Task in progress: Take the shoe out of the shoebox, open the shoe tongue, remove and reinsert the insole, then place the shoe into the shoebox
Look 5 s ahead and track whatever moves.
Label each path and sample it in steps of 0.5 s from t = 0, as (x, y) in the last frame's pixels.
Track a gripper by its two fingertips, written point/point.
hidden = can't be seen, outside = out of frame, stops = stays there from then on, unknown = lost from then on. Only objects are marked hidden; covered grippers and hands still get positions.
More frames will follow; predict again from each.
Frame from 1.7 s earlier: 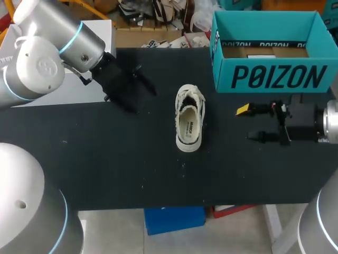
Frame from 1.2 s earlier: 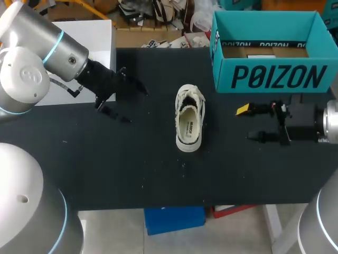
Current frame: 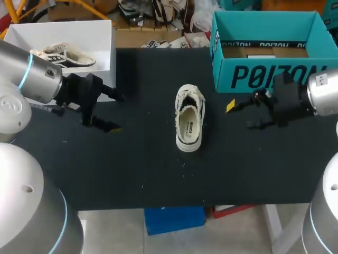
robot's right gripper: (228, 110)/(244, 125) (216, 111)/(239, 118) (210, 106)/(237, 107) (199, 104)/(226, 101) (197, 105)/(221, 100) (198, 106)/(218, 102) (199, 108)/(216, 105) (198, 111)/(215, 108) (197, 113)/(216, 109) (196, 116)/(215, 112) (201, 118)/(206, 117)

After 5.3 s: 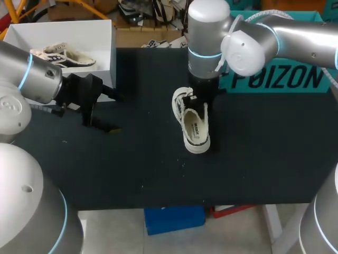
black and white canvas sneaker: (192, 120) (197, 102) (205, 86) (216, 72) (227, 58) (237, 46) (242, 39) (249, 36) (261, 39) (269, 43) (267, 53)
robot's right gripper: (203, 117)/(203, 117) (207, 96)/(207, 96) (213, 75)/(213, 75) (211, 74)/(211, 74) (213, 59)/(213, 59) (239, 36)/(239, 36) (241, 36)/(241, 36) (253, 23)/(253, 23) (272, 22)/(272, 22) (271, 37)/(271, 37) (270, 51)/(270, 50)

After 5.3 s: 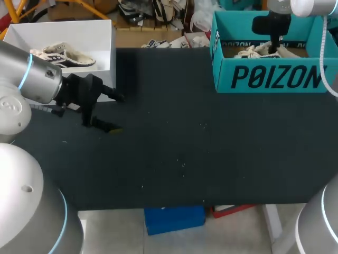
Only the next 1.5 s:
robot's right gripper: (269, 57)/(269, 57) (268, 64)/(268, 60) (272, 55)/(274, 41) (271, 42)/(279, 29)

